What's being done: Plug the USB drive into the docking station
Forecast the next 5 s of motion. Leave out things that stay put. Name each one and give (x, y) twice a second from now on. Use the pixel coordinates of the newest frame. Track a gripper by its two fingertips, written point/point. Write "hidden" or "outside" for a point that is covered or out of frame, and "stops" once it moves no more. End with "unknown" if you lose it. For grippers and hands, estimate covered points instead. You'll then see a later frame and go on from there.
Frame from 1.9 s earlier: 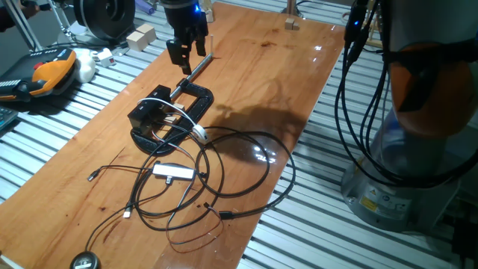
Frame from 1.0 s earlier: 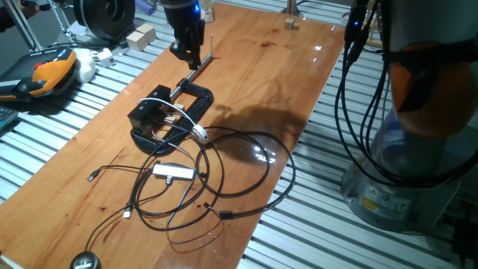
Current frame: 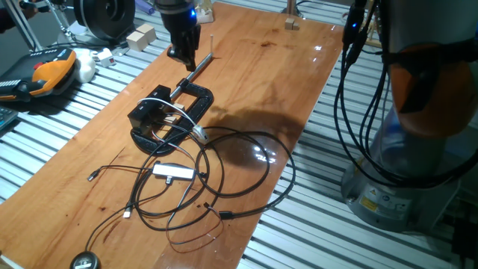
gripper: (190, 69)/(190, 69) (184, 73)/(184, 73) (178, 71)/(178, 71) (173, 73)/(173, 73) (168, 73)/(168, 73) (165, 76)/(165, 76) (165, 77)/(165, 77) (165, 77)/(165, 77) (165, 77)/(165, 77) (165, 77)/(165, 77) (156, 81)/(156, 81)

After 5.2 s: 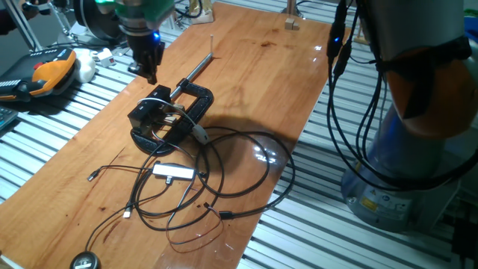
gripper: (152, 81)/(152, 81) (143, 79)/(143, 79) (141, 82)/(141, 82) (141, 86)/(141, 86) (141, 87)/(141, 87) (141, 87)/(141, 87) (140, 87)/(140, 87) (135, 92)/(135, 92) (133, 96)/(133, 96) (131, 97)/(133, 95) (127, 101)/(135, 92)

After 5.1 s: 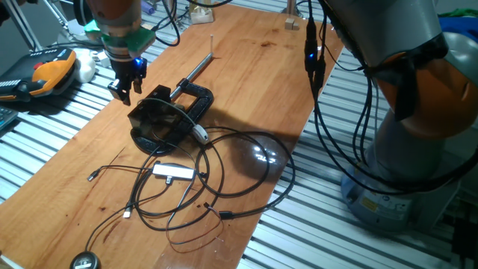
gripper: (126, 102)/(136, 92) (127, 102)/(133, 96) (127, 103)/(133, 97) (128, 106)/(134, 99) (130, 107)/(135, 101) (132, 109)/(138, 102) (133, 111)/(138, 104) (133, 111)/(138, 104) stops

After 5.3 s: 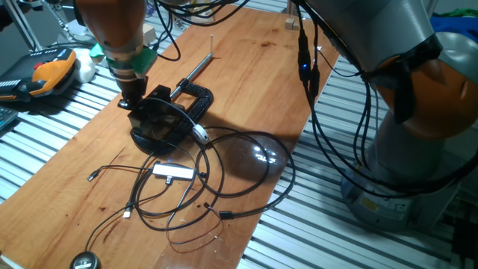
gripper: (135, 110)/(136, 108) (135, 106)/(136, 105) (133, 101)/(134, 99) (133, 93)/(135, 92) (135, 89)/(136, 88) (138, 85)/(140, 84) (141, 82)/(143, 81) (145, 79)/(147, 78) (147, 78)/(150, 77) stops

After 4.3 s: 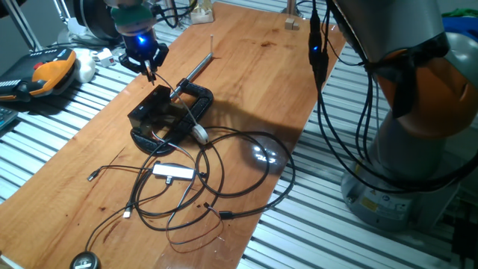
white USB adapter with cable: (184, 107) (185, 107) (185, 108) (184, 109) (183, 111) (181, 113) (180, 114) stops

